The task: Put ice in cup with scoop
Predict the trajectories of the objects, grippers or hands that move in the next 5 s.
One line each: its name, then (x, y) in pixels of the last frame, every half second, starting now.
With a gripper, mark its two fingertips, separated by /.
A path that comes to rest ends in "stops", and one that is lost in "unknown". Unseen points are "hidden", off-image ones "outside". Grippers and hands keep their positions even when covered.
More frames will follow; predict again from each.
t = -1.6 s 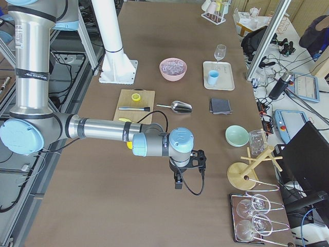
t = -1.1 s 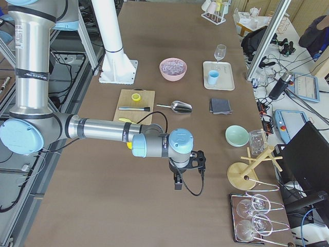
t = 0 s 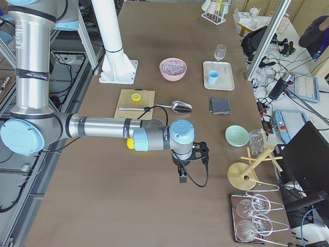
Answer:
robot's left gripper: outside outside outside outside outside (186, 5)/(180, 8) (185, 18)/(176, 19) (179, 34)/(169, 35) (173, 41)/(163, 40) (173, 41)/(162, 41) (176, 41)/(165, 42)
robot's right gripper: (180, 161)/(182, 179) (184, 147)/(185, 164) (182, 125)/(183, 140) (177, 109)/(177, 122) (171, 99)/(169, 111) (163, 100)/(162, 111) (160, 102)/(159, 113) (160, 100)/(160, 111) (159, 102)/(159, 112) (159, 103)/(159, 112) (161, 103)/(160, 112)

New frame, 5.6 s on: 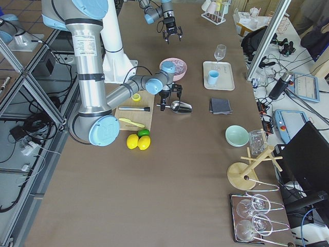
metal ice scoop: (178, 107) (178, 107) (177, 106) (182, 102) (190, 96) (190, 97) (190, 98) (190, 96) (184, 86) (178, 73) (173, 66)
robot's left gripper: (180, 42)/(169, 45) (180, 43)/(170, 46) (178, 50)/(168, 51) (177, 54)/(167, 55) (177, 58)/(167, 58) (177, 58)/(167, 58) (178, 59)/(167, 60) (176, 62)/(166, 62) stops
robot's right gripper: (162, 103)/(162, 110) (162, 105)/(162, 111) (162, 106)/(162, 109) (163, 102)/(163, 105) (173, 101)/(174, 103) (178, 102)/(180, 105) (176, 105)/(178, 107) (176, 104)/(179, 106) (177, 97)/(180, 99) (169, 78)/(173, 79) (162, 67)/(165, 68)

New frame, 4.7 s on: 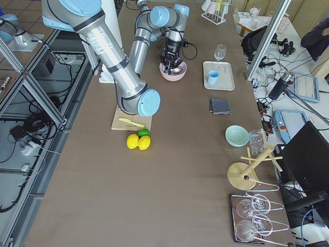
metal ice scoop: (176, 69) (172, 65) (168, 60) (167, 61) (166, 63) (166, 65) (167, 66) (168, 67) (168, 68) (168, 71) (168, 73)
robot's right gripper: (166, 74)/(169, 75) (161, 64)/(164, 66) (159, 60)/(162, 62) (159, 59)/(162, 60) (158, 61)/(161, 62) (159, 63)/(161, 64) (161, 65)/(163, 66) (161, 68)/(164, 68) (161, 71)/(164, 72) (160, 77)/(163, 77) (160, 81)/(163, 81)

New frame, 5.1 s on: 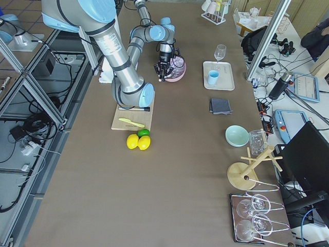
metal ice scoop: (168, 74) (169, 76) (169, 76) (168, 76) (168, 76) (168, 76) (168, 76) (169, 73) (170, 71) (172, 69) (176, 68)
robot's right gripper: (160, 81)/(163, 82) (161, 85)/(164, 85) (161, 84)/(164, 85) (161, 84)/(164, 85) (161, 85)/(164, 85) (161, 84)/(164, 85) (160, 84)/(163, 84) (160, 83)/(163, 84) (161, 81)/(163, 82) (162, 78)/(164, 79) (166, 78)/(168, 79)

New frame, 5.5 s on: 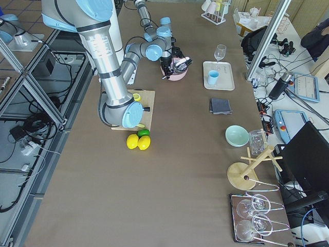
metal ice scoop: (179, 66) (184, 67) (189, 67) (199, 67) (202, 64) (202, 63) stops
robot's left gripper: (178, 62)/(167, 64) (180, 60)/(170, 63) (180, 60)/(170, 63) (180, 58)/(169, 59) (183, 48)/(172, 49) (184, 37)/(174, 38) (187, 24)/(179, 27) (187, 17)/(181, 21) (185, 15)/(180, 19) stops
robot's right gripper: (166, 77)/(168, 78) (167, 74)/(168, 76) (173, 72)/(173, 74) (182, 67)/(182, 69) (187, 61)/(186, 63) (186, 59)/(186, 61) (187, 57)/(187, 59) (186, 55)/(185, 58) (186, 53)/(186, 56) stops

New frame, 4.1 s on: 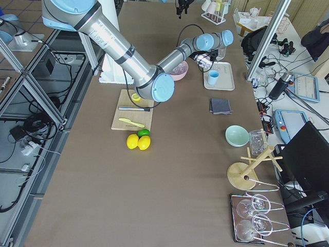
metal ice scoop: (202, 61) (202, 61) (202, 61) (202, 62) (202, 62) (203, 63) (198, 69) (190, 81) (182, 94) (177, 104) (178, 104)
robot's left gripper: (185, 15)/(180, 20) (184, 16)/(180, 20) (183, 16)/(179, 20) (183, 8)/(181, 11) outside/(181, 0) outside stops
robot's right gripper: (187, 53)/(186, 56) (187, 52)/(186, 55) (187, 52)/(186, 55) (187, 51)/(186, 54) (187, 51)/(186, 54) (187, 53)/(186, 56) (181, 63)/(181, 66) (171, 79)/(171, 81) (160, 99)/(160, 101) (160, 104)/(160, 106) (161, 104)/(160, 106)

